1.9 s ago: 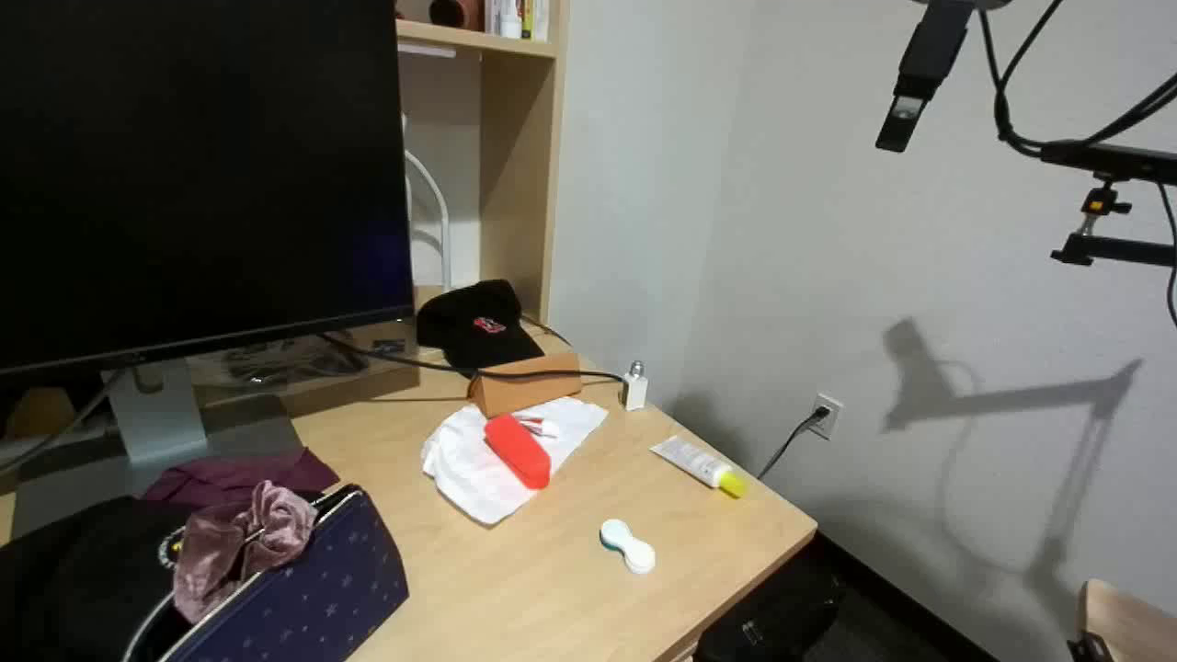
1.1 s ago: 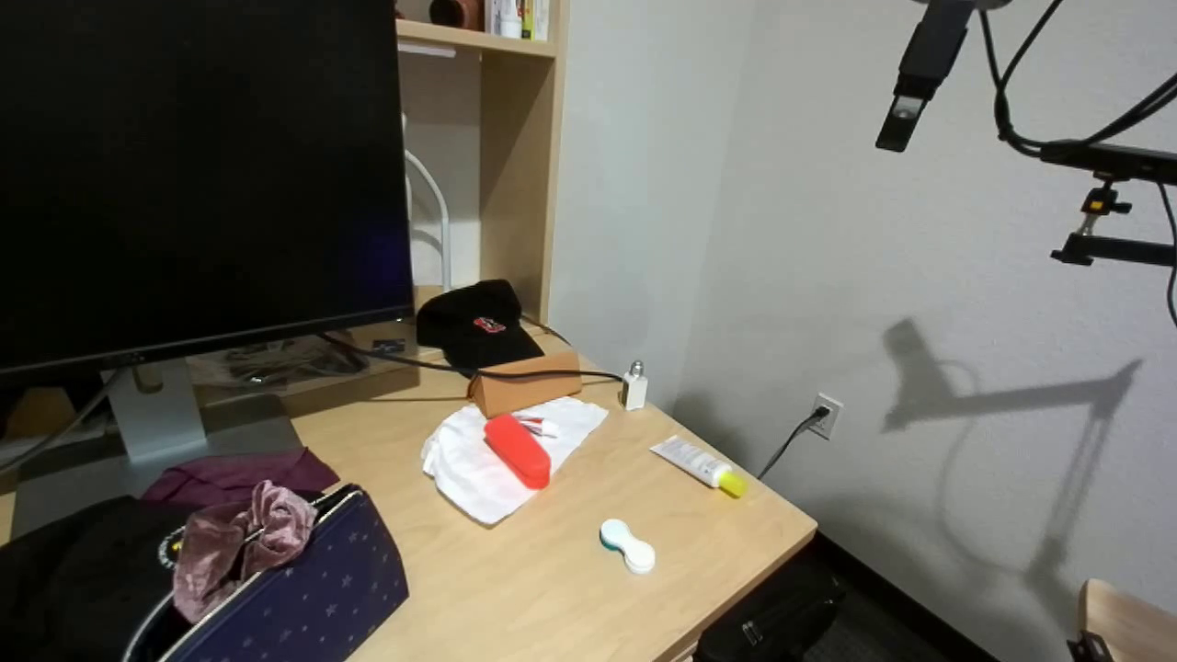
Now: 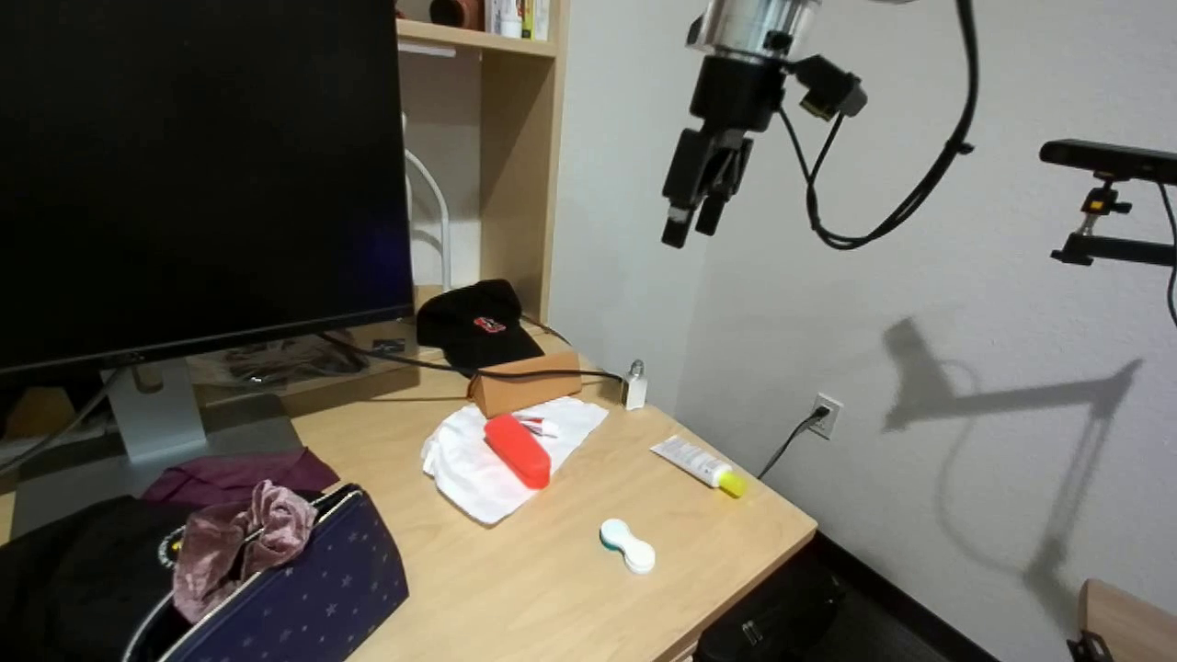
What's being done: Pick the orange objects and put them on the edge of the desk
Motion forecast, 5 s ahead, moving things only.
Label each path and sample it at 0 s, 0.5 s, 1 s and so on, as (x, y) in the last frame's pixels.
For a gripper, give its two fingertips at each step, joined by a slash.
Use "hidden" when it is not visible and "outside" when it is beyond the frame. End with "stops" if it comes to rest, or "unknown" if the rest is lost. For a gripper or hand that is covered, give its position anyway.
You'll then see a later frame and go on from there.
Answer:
gripper: (705, 234)/(674, 245) (631, 291)/(582, 303) (586, 358)/(539, 381) (585, 354)/(538, 377) (558, 397)/(507, 424) (539, 431)/(485, 465) (538, 437)/(484, 472) (527, 435)/(482, 461) (517, 438)/(487, 455) (528, 429)/(475, 460) (526, 433)/(473, 463)

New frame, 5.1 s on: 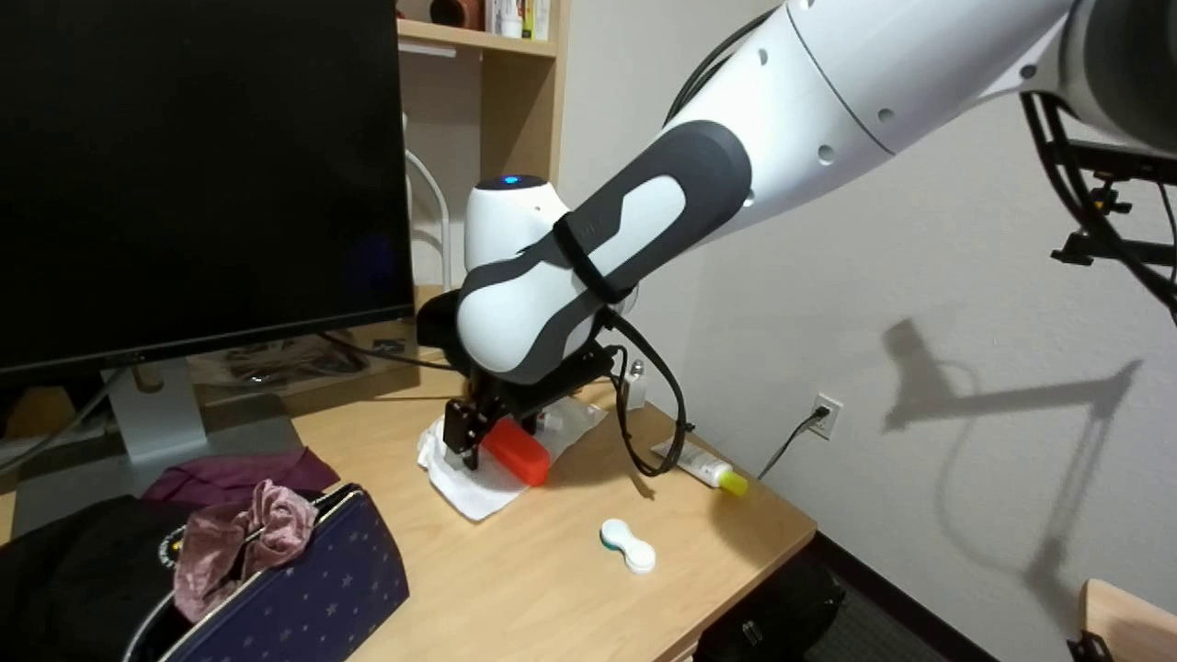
orange-red plastic case: (515, 451) (516, 451) (518, 451) (523, 435) (558, 389) (578, 355) (579, 337) (581, 319) (588, 309) (592, 318) (592, 328)
gripper: (528, 433)/(474, 463) (531, 429)/(482, 456) (521, 440)/(495, 455) (522, 427)/(495, 443) (553, 387)/(525, 402) (602, 331)/(576, 342) (592, 339)/(566, 351) (588, 315)/(564, 324) (600, 312)/(577, 319) (601, 318)/(577, 325) (611, 336)/(588, 342)

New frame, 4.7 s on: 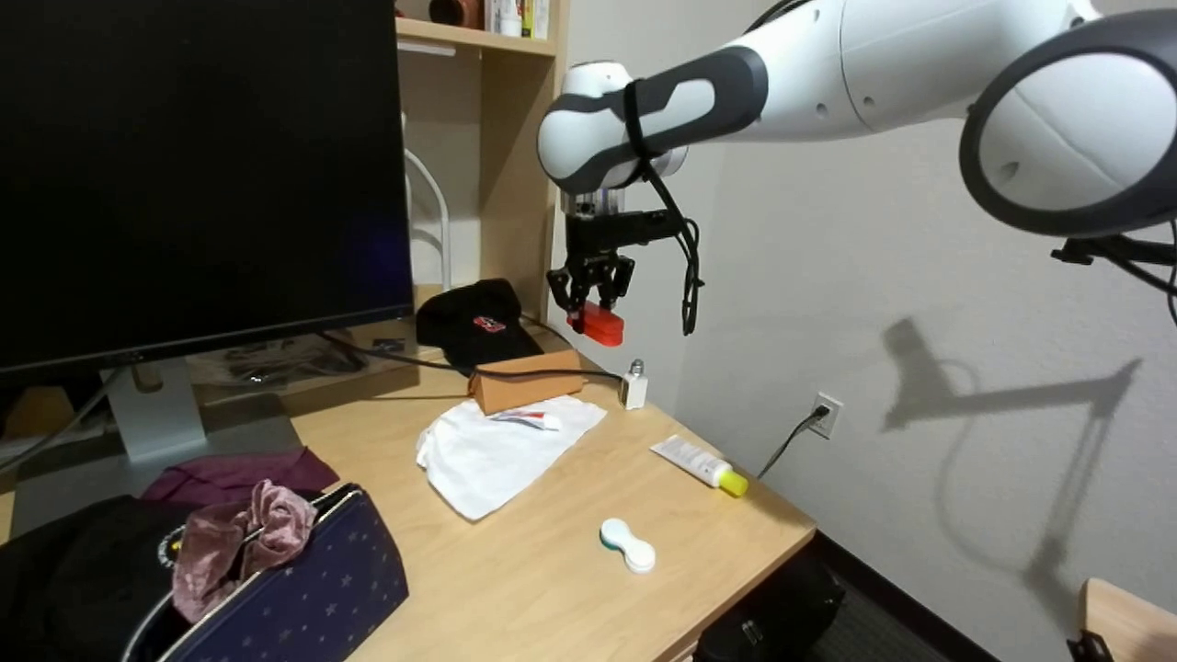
orange-red plastic case: (594, 322) (590, 334) (585, 346) (584, 352) (589, 350) (590, 354) stops
gripper: (605, 324)/(582, 331) (611, 343)/(589, 348) (594, 345)/(571, 351) (589, 352)/(568, 358) (599, 345)/(577, 351) (596, 353)/(575, 359) (601, 352)/(567, 362) (604, 345)/(561, 358) (609, 352)/(574, 362) stops

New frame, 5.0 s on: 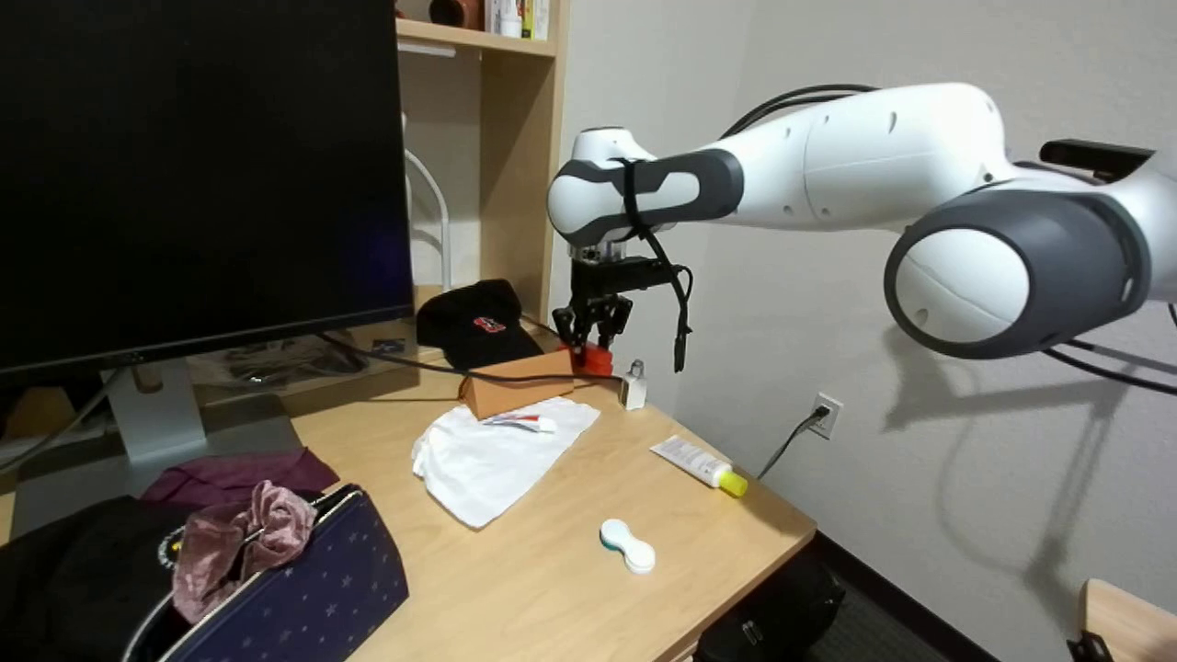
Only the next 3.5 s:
gripper: (604, 358)/(583, 364) (594, 355)/(574, 360) (594, 360)/(573, 366) (599, 359)/(578, 366) (603, 361)/(570, 373) (608, 353)/(565, 368) (607, 348)/(565, 364) (640, 288)/(595, 302)

